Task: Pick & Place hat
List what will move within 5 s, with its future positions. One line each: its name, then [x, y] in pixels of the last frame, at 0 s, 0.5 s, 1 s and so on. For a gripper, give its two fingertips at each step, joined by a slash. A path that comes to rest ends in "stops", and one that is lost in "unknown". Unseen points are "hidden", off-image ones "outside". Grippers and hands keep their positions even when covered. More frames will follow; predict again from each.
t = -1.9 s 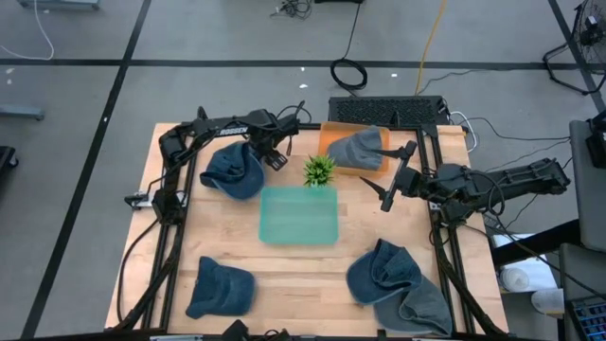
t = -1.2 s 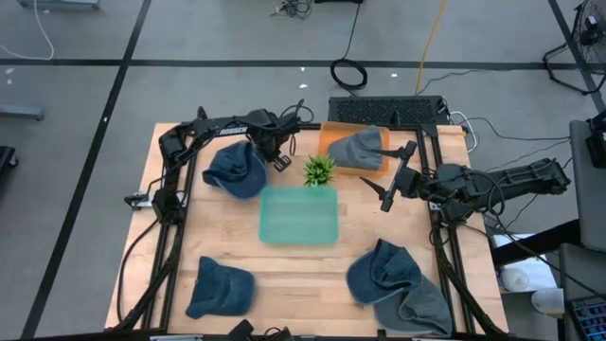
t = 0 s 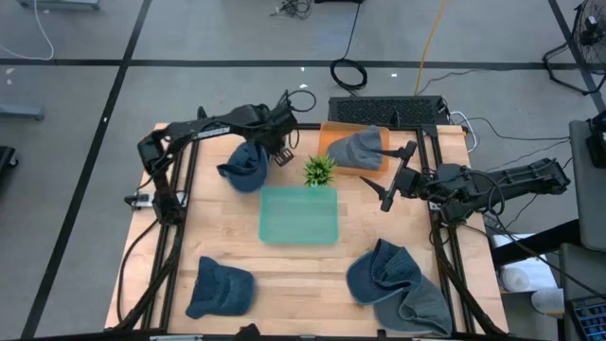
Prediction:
gray baseball cap: [256, 159] [271, 155] [271, 149] [269, 142] [265, 144] [263, 152] [259, 151] [251, 173] [256, 189] [280, 196] [296, 193]
blue baseball cap: [245, 166] [252, 170] [235, 178] [226, 183] stops
robot's left gripper: [277, 146]/[277, 146] [276, 141]/[276, 141] [271, 135]/[272, 136] [272, 128]/[272, 129] [264, 129]/[264, 130] [265, 150]/[265, 151] [246, 141]/[246, 142] [231, 164]/[230, 165] [232, 177]/[232, 177] [256, 183]/[255, 184] [271, 181]/[271, 182]
robot's right gripper: [360, 176]/[370, 151] [360, 176]/[370, 151] [360, 177]/[369, 153] [360, 168]/[371, 145] [347, 177]/[354, 154] [335, 182]/[340, 159] [331, 184]/[336, 160] [318, 189]/[318, 165] [307, 192]/[306, 169] [309, 206]/[304, 181] [310, 213]/[304, 189]

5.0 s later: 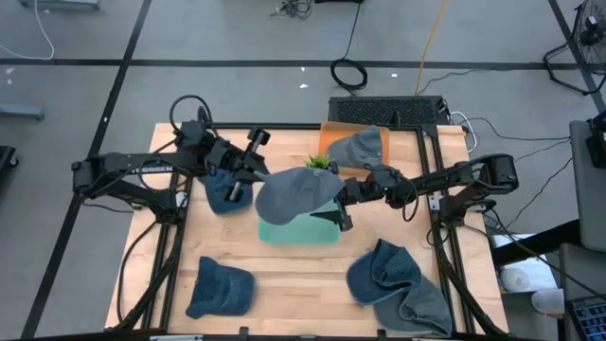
gray baseball cap: [296, 193] [301, 190] [317, 180] [341, 169] [358, 160] [352, 161] [350, 158] [348, 158] [347, 158] [347, 158] [341, 158]
robot's left gripper: [271, 181]/[271, 182] [280, 170]/[280, 171] [282, 141]/[277, 151] [283, 131]/[273, 146] [290, 144]/[282, 156] [300, 154]/[295, 167] [314, 171]/[306, 186] [314, 172]/[310, 179] [312, 175]/[312, 176] stops
robot's right gripper: [310, 213]/[304, 189] [307, 204]/[306, 203] [316, 201]/[316, 201] [340, 194]/[340, 194] [345, 178]/[345, 178] [338, 182]/[338, 182] [337, 180]/[337, 180] [336, 181]/[336, 181] [335, 183]/[335, 182] [333, 189]/[334, 177] [332, 184]/[337, 162]

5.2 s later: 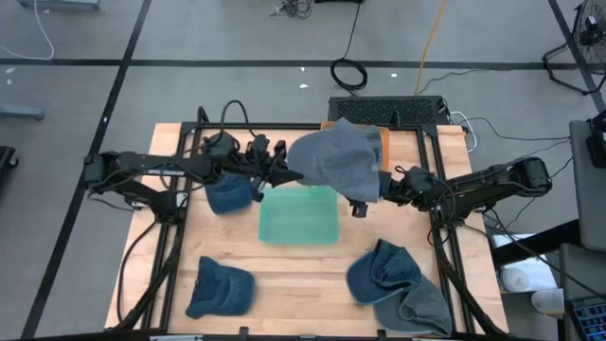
gray baseball cap: [337, 159] [311, 158] [294, 160] [290, 166] [290, 174] [290, 179] [291, 182] [293, 183] [296, 184] [312, 184] [349, 171]
robot's left gripper: [302, 175]/[301, 176] [273, 171]/[273, 172] [259, 172]/[259, 173] [259, 177]/[259, 178] [258, 183]/[258, 183] [258, 188]/[258, 188] [259, 191]/[259, 191] [260, 190]/[260, 191] [260, 190]/[260, 190] [259, 180]/[259, 188] [257, 166]/[257, 181]
robot's right gripper: [332, 185]/[337, 163] [329, 190]/[332, 170] [330, 198]/[328, 183] [330, 198]/[328, 183] [330, 198]/[329, 182] [333, 192]/[331, 177] [316, 200]/[315, 183] [310, 207]/[308, 197] [314, 208]/[314, 208] [328, 203]/[328, 203] [358, 166]/[358, 166]

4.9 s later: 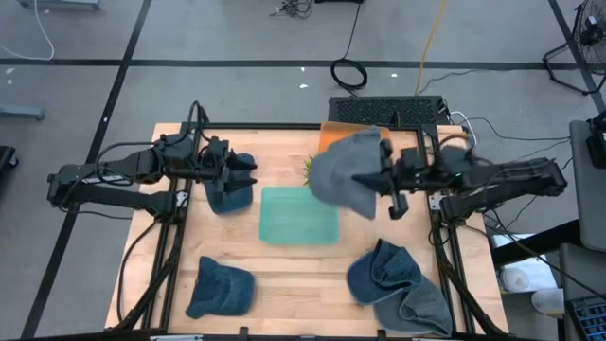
gray baseball cap: [345, 178] [368, 144] [386, 129] [378, 142] [375, 132] [365, 133] [352, 137] [347, 140] [348, 142] stops
robot's right gripper: [353, 175]/[353, 175] [362, 132]/[362, 132] [378, 111]/[378, 111] [365, 127]/[365, 127] [363, 115]/[363, 115] [351, 123]/[351, 123] [336, 127]/[336, 127] [329, 138]/[329, 138] [339, 135]/[339, 135] [349, 137]/[352, 130] [357, 127]/[367, 107]

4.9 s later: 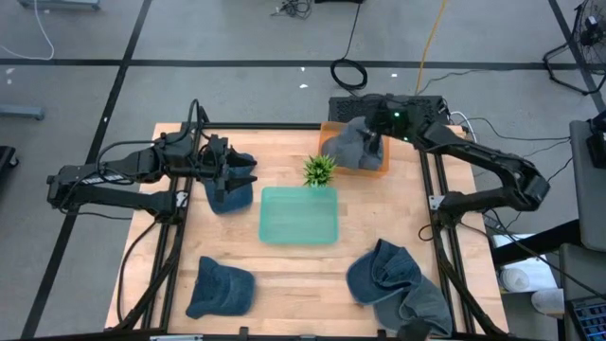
robot's left gripper: [257, 163]/[257, 178] [257, 163]/[257, 178] [257, 163]/[257, 178] [257, 163]/[257, 178] [257, 167]/[256, 182] [257, 167]/[256, 181] [257, 165]/[256, 181] [257, 165]/[256, 182] [258, 159]/[256, 186] [258, 159]/[256, 186] [261, 167]/[258, 194]
robot's right gripper: [356, 129]/[365, 110] [346, 133]/[354, 118] [340, 128]/[341, 127] [342, 139]/[342, 139] [356, 149]/[356, 149] [351, 136]/[354, 133] [349, 131]/[356, 122] [342, 152]/[346, 137] [346, 169]/[348, 144] [347, 187]/[345, 160] [345, 200]/[347, 172]

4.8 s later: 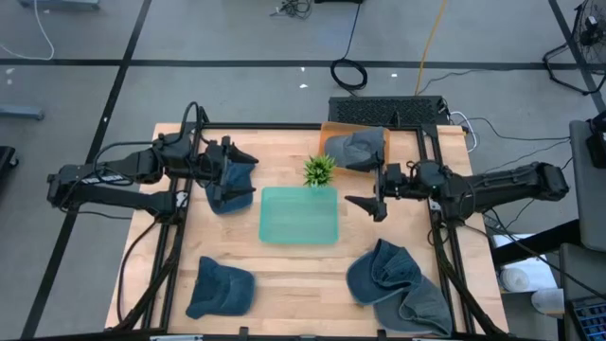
gray baseball cap: [414, 307] [414, 307] [414, 307] [414, 307] [414, 307] [414, 307] [414, 307] [412, 305] [412, 299] [408, 304] [399, 322]
robot's left gripper: [258, 162]/[255, 189] [267, 177]/[264, 205] [267, 181]/[263, 208] [266, 180]/[264, 205] [266, 181]/[264, 205] [265, 182]/[264, 206] [265, 186]/[263, 208] [264, 187]/[263, 210] stops
robot's right gripper: [345, 196]/[345, 169] [352, 224]/[353, 192] [381, 274]/[375, 237] [389, 332]/[376, 293] outside/[389, 339] outside/[421, 331] outside/[415, 314] [407, 339]/[410, 311] [414, 328]/[416, 317] [422, 321]/[422, 320] [412, 337]/[412, 336]

